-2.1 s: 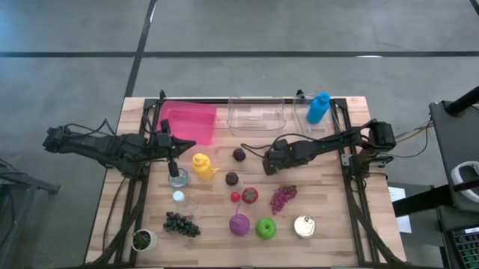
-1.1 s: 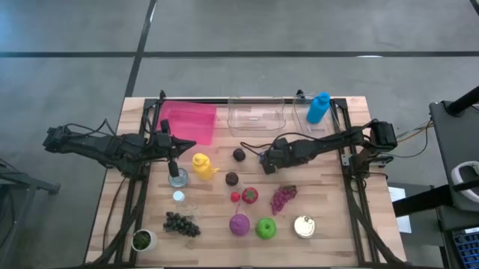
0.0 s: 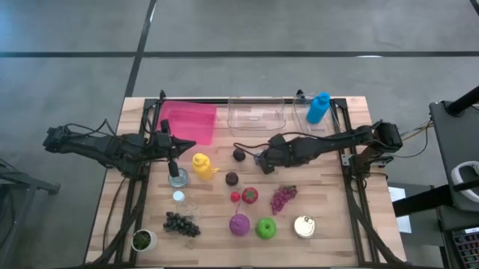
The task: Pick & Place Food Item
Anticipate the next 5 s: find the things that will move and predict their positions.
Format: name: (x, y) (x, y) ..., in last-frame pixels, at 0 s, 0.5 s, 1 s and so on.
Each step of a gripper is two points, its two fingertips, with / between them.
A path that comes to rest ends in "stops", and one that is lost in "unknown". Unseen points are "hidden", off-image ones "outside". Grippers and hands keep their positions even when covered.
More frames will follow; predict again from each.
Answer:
robot's right gripper: (275, 154)/(276, 153) (270, 157)/(271, 156) (270, 158)/(270, 156) (267, 158)/(267, 156) (266, 160)/(266, 155) (265, 159)/(266, 150) (268, 154)/(268, 147) stops

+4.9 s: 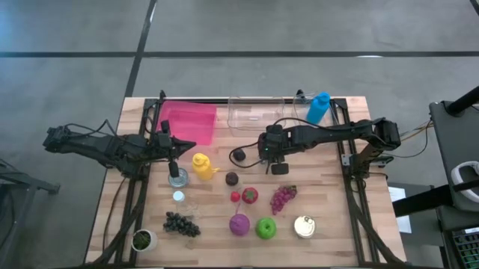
blue tin can: (268, 158) (268, 158) (269, 158) (269, 158) (269, 158) (269, 158) (269, 157) (269, 156) hidden (256, 107) hidden
robot's right gripper: (269, 155)/(268, 149) (269, 155)/(268, 148) (270, 162)/(267, 150) (269, 162)/(266, 147) (271, 164)/(267, 150) (270, 162)/(266, 151) (268, 159)/(266, 152) (267, 156)/(266, 151) (256, 142)/(256, 136) (259, 106)/(264, 101) (267, 105)/(271, 101)

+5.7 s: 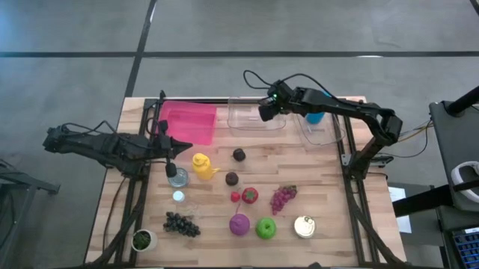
robot's right gripper: (270, 107)/(275, 105) (271, 106)/(277, 105) (271, 109)/(277, 107) (270, 111)/(275, 109) (269, 114)/(275, 112) (268, 114)/(276, 112) (268, 113)/(276, 110) (267, 108)/(275, 104) (262, 120)/(270, 113) (263, 143)/(269, 134) (261, 156)/(266, 146)

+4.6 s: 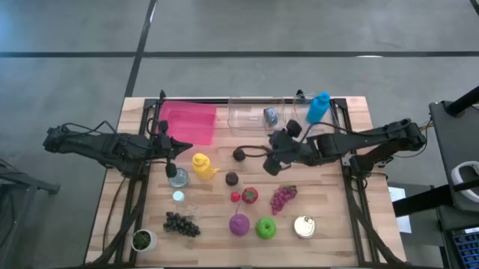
robot's right gripper: (262, 146)/(268, 136) (261, 156)/(266, 147) (261, 157)/(266, 147) (263, 171)/(264, 160) (279, 195)/(275, 185) (280, 197)/(277, 187) (280, 202)/(275, 193) (279, 203)/(276, 196) (279, 203)/(276, 198) stops

